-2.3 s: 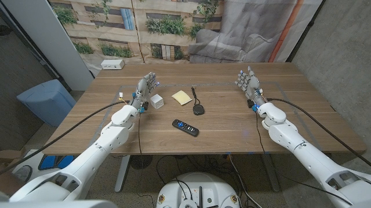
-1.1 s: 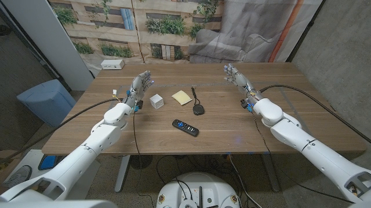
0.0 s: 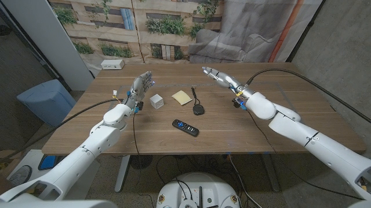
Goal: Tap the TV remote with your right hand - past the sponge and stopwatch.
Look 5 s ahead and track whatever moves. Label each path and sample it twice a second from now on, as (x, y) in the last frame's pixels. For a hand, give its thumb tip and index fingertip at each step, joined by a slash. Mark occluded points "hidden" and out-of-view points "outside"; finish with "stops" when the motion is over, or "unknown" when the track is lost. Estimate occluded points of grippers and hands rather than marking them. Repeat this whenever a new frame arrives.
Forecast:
left robot hand: (141, 77)/(149, 72) (141, 78)/(149, 72) (139, 79)/(148, 73) (137, 80)/(146, 74) (135, 81)/(144, 75) (135, 82)/(145, 76) (136, 82)/(145, 76) (137, 83)/(146, 77) (138, 84)/(148, 78) stops
right robot hand: (205, 71)/(203, 68) (193, 78)/(191, 73) (185, 87)/(183, 80) (180, 97)/(178, 89) (176, 106)/(174, 98) (174, 113)/(173, 105) (174, 118)/(174, 109) (173, 121)/(173, 113) (172, 124)/(172, 116) (172, 127)/(172, 118) (172, 129)/(172, 120)

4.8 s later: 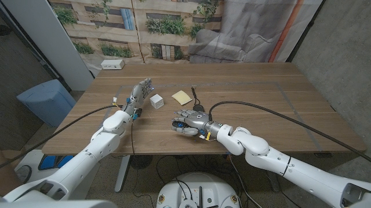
right robot hand: (172, 128)/(172, 120) (172, 129)/(173, 121) (172, 129)/(173, 121) (173, 130)/(173, 121) (173, 130)/(173, 121) (173, 130)/(173, 121) (173, 129)/(173, 121) (173, 129)/(174, 121) (174, 127)/(174, 119) (174, 124)/(174, 116) (176, 112)/(176, 105)

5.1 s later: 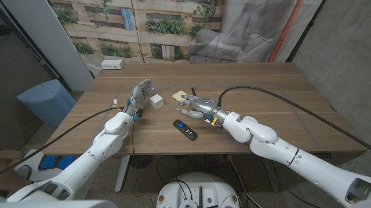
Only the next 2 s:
right robot hand: (176, 110)/(176, 103) (183, 96)/(182, 90) (191, 83)/(190, 79) (202, 74)/(201, 70) (214, 68)/(213, 65)

